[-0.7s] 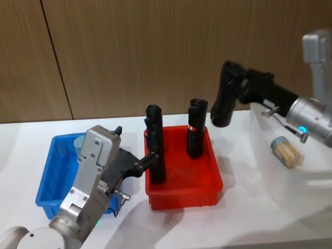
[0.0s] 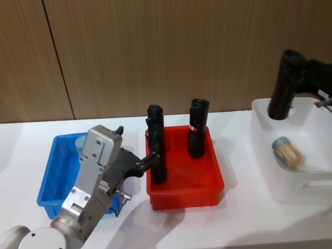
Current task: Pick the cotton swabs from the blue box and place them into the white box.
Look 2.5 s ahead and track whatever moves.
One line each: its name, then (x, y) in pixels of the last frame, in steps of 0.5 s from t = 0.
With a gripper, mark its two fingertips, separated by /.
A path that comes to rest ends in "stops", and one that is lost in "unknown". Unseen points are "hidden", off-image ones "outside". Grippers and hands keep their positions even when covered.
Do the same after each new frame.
black garbage bag roll: (286, 85) (294, 146) (303, 171) stops
right gripper: (288, 68)/(295, 59) (299, 70)/(323, 61) (299, 70)/(331, 58) (301, 67)/(331, 57) stops

